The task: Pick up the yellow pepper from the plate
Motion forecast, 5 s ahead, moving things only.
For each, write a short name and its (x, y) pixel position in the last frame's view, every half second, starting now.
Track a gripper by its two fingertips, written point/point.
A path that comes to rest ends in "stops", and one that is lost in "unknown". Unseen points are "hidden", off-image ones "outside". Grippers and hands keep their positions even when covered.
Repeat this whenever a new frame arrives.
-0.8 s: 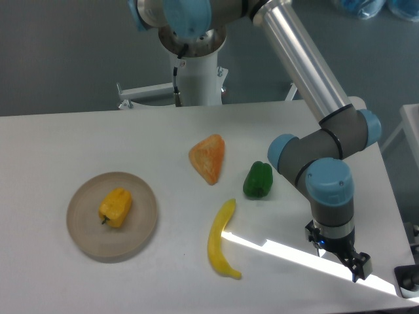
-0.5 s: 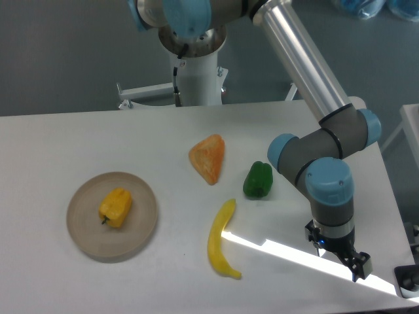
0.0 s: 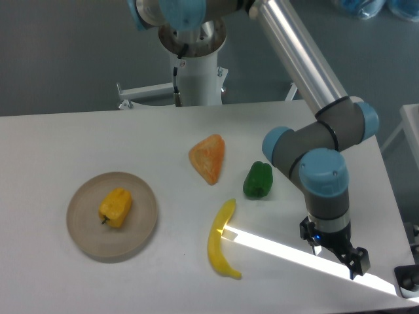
gripper: (356, 280)/(320, 256) (335, 240)/(297, 220) (260, 183)/(222, 170) (187, 180)/(149, 169) (158, 192)/(124, 179) (147, 201)/(115, 187) (137, 207)/(106, 192) (131, 207)/(102, 192) (132, 209)/(105, 195) (126, 208)/(113, 201) (123, 205)/(109, 198)

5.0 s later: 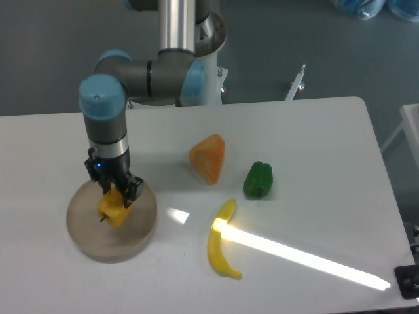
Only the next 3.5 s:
yellow bell pepper: (115, 206) (186, 196) (251, 188) (283, 190) (291, 189) (297, 190) stops
gripper: (123, 205)/(109, 198) (182, 189)/(167, 182) (266, 186)/(251, 178) (295, 190)/(280, 182) (303, 188)/(287, 180) (308, 188)/(291, 181) (312, 190)/(295, 182) (311, 191)/(295, 183)

